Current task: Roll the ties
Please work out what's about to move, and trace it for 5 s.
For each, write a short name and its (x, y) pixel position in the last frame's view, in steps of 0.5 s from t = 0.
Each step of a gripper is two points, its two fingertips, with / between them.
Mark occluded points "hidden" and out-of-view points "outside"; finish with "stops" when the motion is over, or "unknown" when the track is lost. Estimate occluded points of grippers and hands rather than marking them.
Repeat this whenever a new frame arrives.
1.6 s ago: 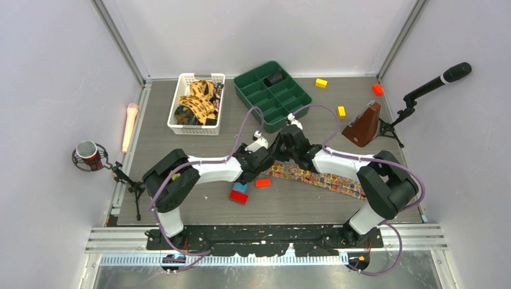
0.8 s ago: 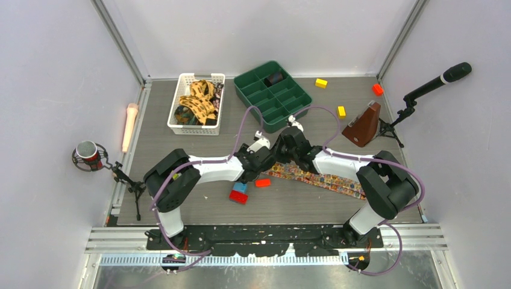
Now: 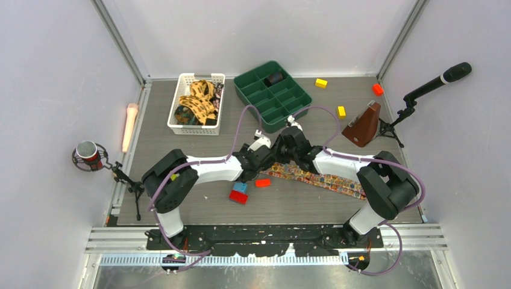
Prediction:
colorful patterned tie: (313, 178) (311, 178) (306, 177) (299, 175) stops
robot's left gripper: (238, 161)/(245, 165) (238, 159)/(248, 162) (237, 159)/(247, 161) (220, 148)/(231, 147) (218, 154)/(228, 152) (222, 155)/(231, 152) (224, 156)/(233, 154) (226, 160)/(237, 157) (231, 159)/(240, 157) (235, 159)/(239, 158) (232, 160)/(236, 159)
robot's right gripper: (267, 156)/(267, 156) (266, 156)/(266, 156) (266, 156)/(266, 156) (246, 153)/(246, 153) (236, 160)/(236, 160) (239, 163)/(239, 163) (241, 165)/(241, 165) (243, 165)/(243, 165) (244, 165)/(244, 165) (244, 165)/(244, 165) (247, 156)/(247, 156)

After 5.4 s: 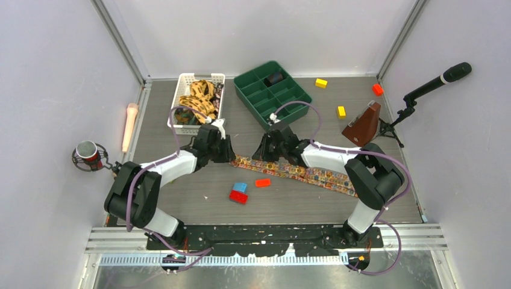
robot's left gripper: (230, 157)/(235, 157) (229, 150)/(234, 151) (227, 151)/(232, 152) (231, 149)/(236, 152) (231, 149)/(240, 155) (234, 149)/(243, 155) (234, 145)/(245, 150) (204, 147)/(216, 144) (210, 145)/(220, 141) (213, 148)/(223, 145) (217, 150)/(227, 147)
robot's right gripper: (254, 158)/(254, 158) (259, 157)/(259, 157) (264, 154)/(264, 154) (269, 155)/(269, 155) (271, 156)/(271, 156) (272, 157)/(272, 157) (270, 156)/(270, 156) (235, 150)/(235, 150) (228, 155)/(228, 155) (230, 155)/(230, 155) (232, 156)/(232, 156)

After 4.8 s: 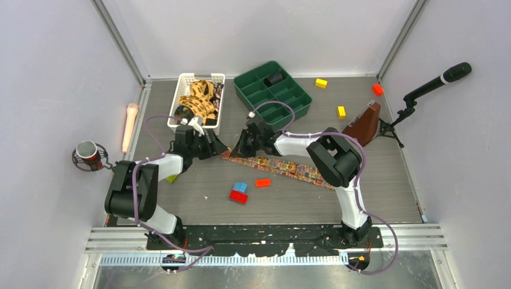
colorful patterned tie: (290, 169) (290, 169) (290, 169) (290, 169) (296, 171) (301, 172) (307, 175) (314, 177) stops
robot's left gripper: (215, 151)/(226, 147) (220, 150)/(228, 148) (221, 153)/(229, 151) (223, 154)/(228, 153) (227, 154)/(232, 153) (228, 151)/(232, 152) (234, 150)/(238, 151) (241, 152)/(246, 155) (243, 153)/(251, 158) stops
robot's right gripper: (232, 156)/(232, 156) (233, 156)/(233, 156) (233, 156)/(233, 156) (233, 156)/(233, 156) (237, 159)/(238, 159) (249, 154)/(250, 154) (266, 153)/(268, 153) (277, 149)/(278, 149) (279, 151)/(280, 151) (280, 152)/(281, 152) (280, 148)/(286, 150)

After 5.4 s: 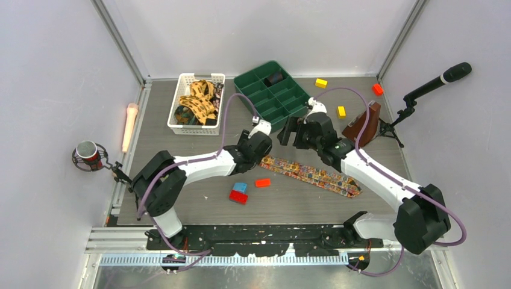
colorful patterned tie: (311, 176) (305, 173) (301, 172) (302, 172) (302, 172) (302, 172) (301, 172) stops
robot's left gripper: (243, 147)/(255, 152) (196, 133)/(210, 131) (184, 145)/(197, 140) (185, 146)/(198, 141) (187, 147)/(200, 142) (188, 146)/(201, 141) (190, 147)/(203, 142) (193, 148)/(205, 143) (198, 147)/(213, 141) (216, 150)/(226, 146) (222, 150)/(230, 145)
robot's right gripper: (279, 137)/(300, 139) (250, 142)/(269, 134) (238, 156)/(250, 140) (239, 164)/(248, 147) (241, 162)/(247, 150) (241, 162)/(245, 155) (238, 169)/(245, 156) (239, 168)/(244, 159) (235, 164)/(247, 149) (246, 155)/(252, 155) (241, 156)/(244, 157)

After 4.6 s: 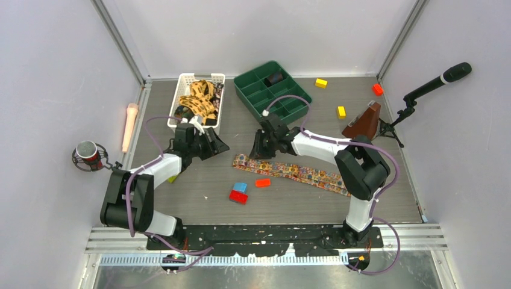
robot's left gripper: (218, 152)/(228, 147) (223, 151)/(231, 147) (226, 154)/(235, 151) (232, 157)/(241, 153) (230, 158)/(239, 155) (226, 154)/(236, 150) (229, 158)/(238, 154) (235, 160)/(244, 157) (240, 160)/(246, 157) (242, 161)/(246, 159) (241, 154)/(246, 155)
robot's right gripper: (250, 157)/(254, 158) (241, 156)/(244, 157) (245, 159)/(248, 160) (250, 162)/(252, 162) (249, 159)/(251, 160) (241, 157)/(243, 158) (247, 161)/(249, 161) (247, 161)/(249, 161) (248, 161)/(249, 162) (249, 162)/(253, 163) (262, 154)/(268, 155)

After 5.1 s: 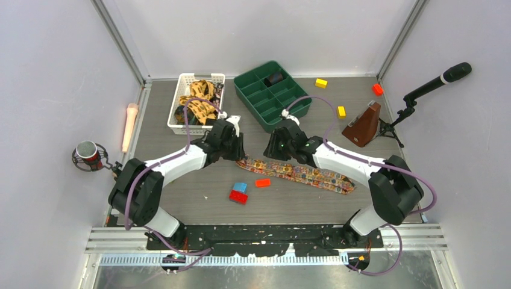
colorful patterned tie: (299, 174) (290, 172) (290, 172) (292, 173) (293, 173) (291, 173) (287, 172) stops
robot's left gripper: (239, 154)/(244, 155) (233, 151)/(238, 154) (231, 153)/(235, 156) (233, 153)/(239, 159) (239, 156)/(246, 161) (241, 159)/(249, 164) (239, 155)/(251, 159) (218, 147)/(229, 145) (218, 149)/(227, 146) (221, 148)/(230, 146) (225, 152)/(235, 150)
robot's right gripper: (265, 153)/(271, 154) (279, 148)/(285, 149) (289, 145)/(296, 148) (294, 144)/(302, 147) (295, 145)/(303, 148) (297, 144)/(305, 148) (292, 143)/(301, 146) (262, 151)/(266, 153) (239, 160)/(241, 161) (240, 161)/(242, 161) (242, 163)/(244, 164)

